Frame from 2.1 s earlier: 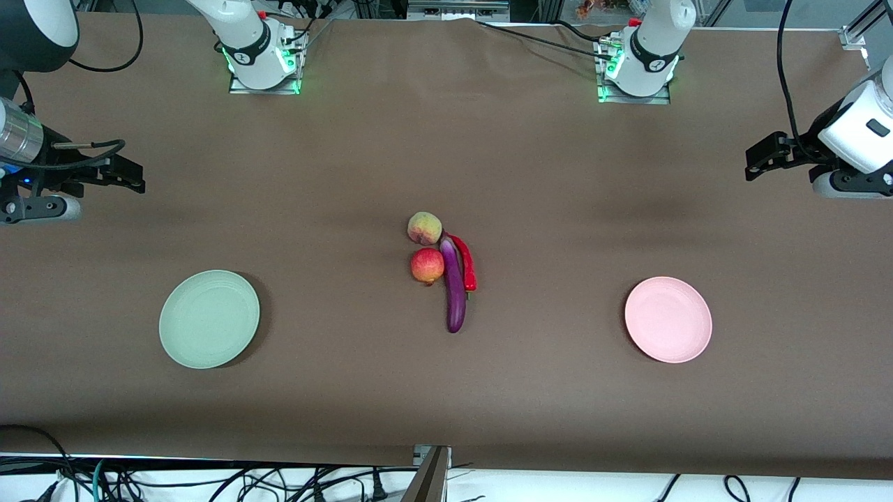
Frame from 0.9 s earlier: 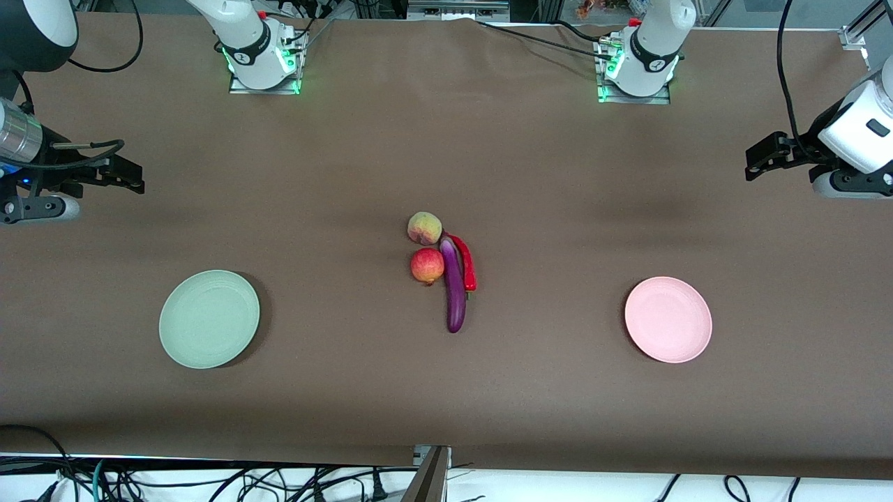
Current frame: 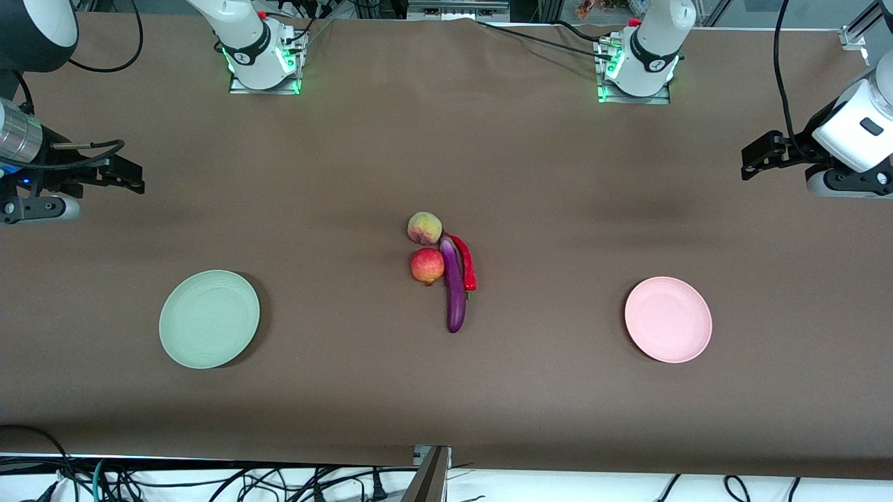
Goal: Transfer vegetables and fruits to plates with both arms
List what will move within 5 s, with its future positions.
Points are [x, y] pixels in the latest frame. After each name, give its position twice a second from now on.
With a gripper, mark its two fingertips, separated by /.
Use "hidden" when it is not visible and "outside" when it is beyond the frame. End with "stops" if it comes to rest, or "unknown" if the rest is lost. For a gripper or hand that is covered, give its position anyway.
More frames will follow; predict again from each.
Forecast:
robot's left gripper: [744, 174]/[803, 176] [742, 174]/[802, 176] [742, 174]/[802, 176] [742, 174]/[802, 176] [740, 173]/[799, 176] [701, 170]/[759, 178] [673, 185]/[725, 195] [596, 251]/[637, 249] [494, 258]/[530, 252] [473, 264]/[506, 256] [467, 262]/[492, 256]
robot's right gripper: [83, 192]/[140, 189] [83, 192]/[140, 189] [83, 192]/[140, 189] [113, 214]/[166, 208] [196, 251]/[242, 241] [306, 252]/[349, 254] [382, 250]/[420, 251] [403, 236]/[439, 236] [407, 232]/[443, 232] [409, 230]/[440, 229] [390, 237]/[422, 236]

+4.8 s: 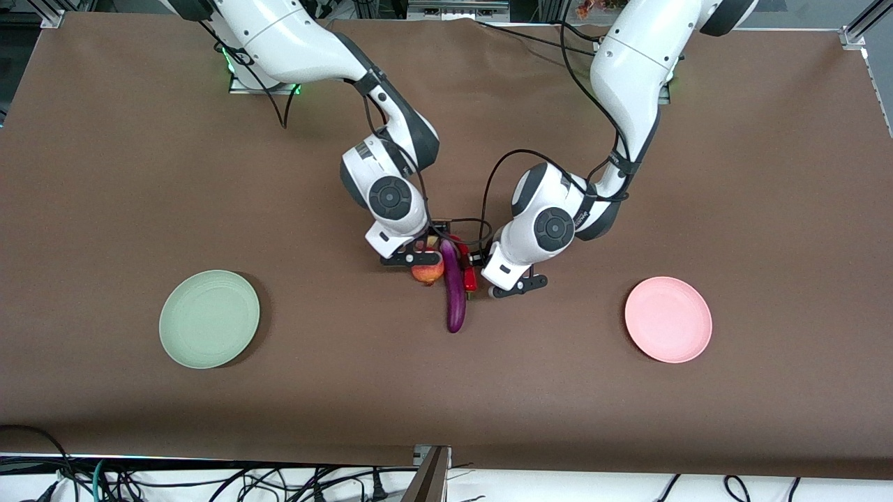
yellow-pink peach: hidden [338, 258] [227, 286] [196, 309] hidden hidden hidden hidden [194, 326] stops
red chili pepper: [466, 264] [466, 264] [466, 264] [462, 264] [494, 269] [529, 274] [565, 280] [603, 291] [641, 303] [655, 309] [656, 311]
robot's left gripper: [467, 263]/[496, 256] [465, 264]/[489, 259] [458, 265]/[482, 260] [461, 265]/[469, 263] [461, 265]/[468, 264] [476, 278]/[483, 276] [564, 285]/[571, 285] [645, 295]/[651, 297] [655, 309]/[662, 311] [657, 309]/[680, 314] [594, 302]/[629, 299]
robot's right gripper: [405, 233]/[437, 233] [320, 259]/[355, 256] [207, 291]/[241, 282] [175, 316]/[208, 302] [176, 326]/[208, 310] [169, 333]/[206, 315] [240, 313]/[276, 305] [342, 285]/[380, 284] [398, 271]/[435, 272] [401, 265]/[438, 266] [407, 268]/[442, 269]

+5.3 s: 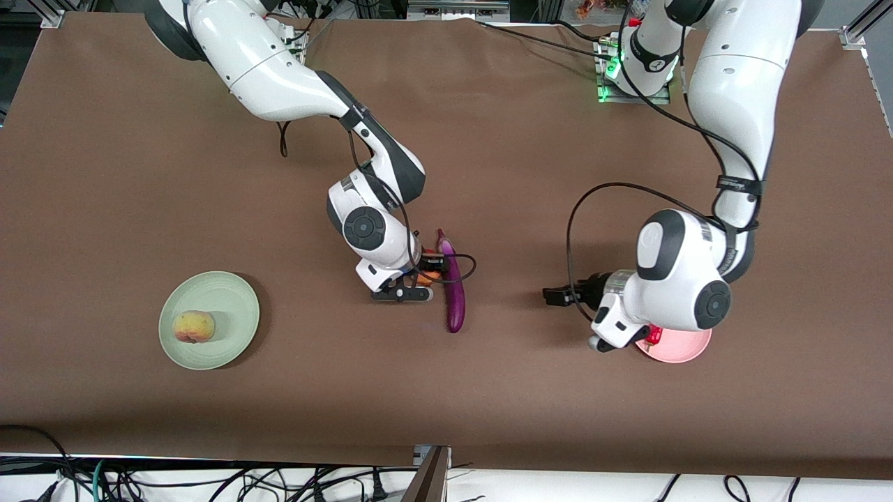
red pomegranate: [426, 268] [359, 291] [266, 308] [224, 317] [227, 322] stops
purple eggplant: [453, 283] [449, 283] [447, 283] [442, 283] [441, 283] [439, 281] [449, 284] [488, 301] [611, 316] [664, 316] [682, 317]
robot's left gripper: [545, 292]/[578, 284] [491, 281]/[506, 277] [448, 269]/[463, 262] [454, 281]/[473, 272] [441, 279]/[459, 270] [429, 275]/[447, 267] [433, 275]/[443, 271] [485, 297]/[494, 292] [614, 313]/[623, 311] [671, 309]/[678, 310] [685, 311]/[692, 312]
robot's right gripper: [409, 270]/[439, 270] [339, 294]/[370, 294] [248, 314]/[278, 307] [207, 323]/[238, 313] [212, 328]/[242, 318] [202, 325]/[239, 313] [169, 300]/[211, 285] [132, 240]/[183, 230] [120, 181]/[176, 173] [78, 168]/[138, 164] [74, 170]/[133, 164]

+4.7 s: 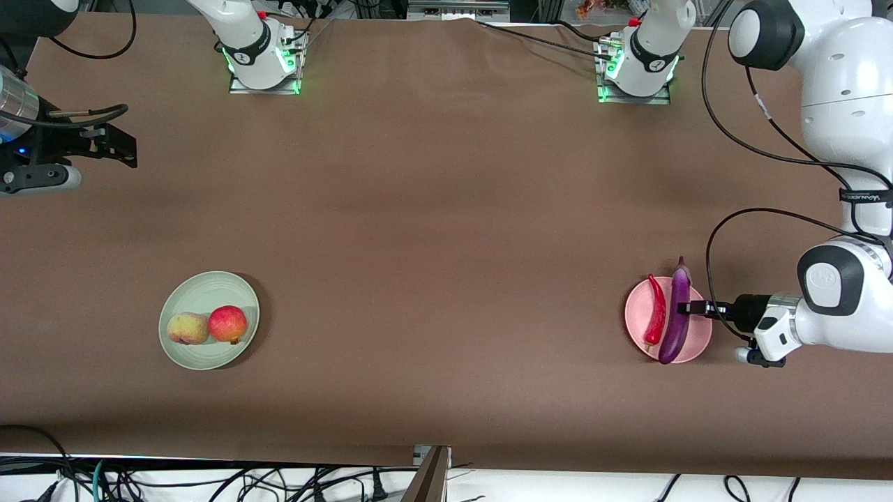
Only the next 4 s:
robot's left gripper: [679, 307]/[686, 308] [682, 312]/[689, 312] [677, 312]/[684, 311] [674, 313]/[695, 311] [692, 302]/[718, 303] [731, 243]/[777, 252] [724, 173]/[782, 180] [714, 147]/[773, 151] [705, 141]/[764, 145]

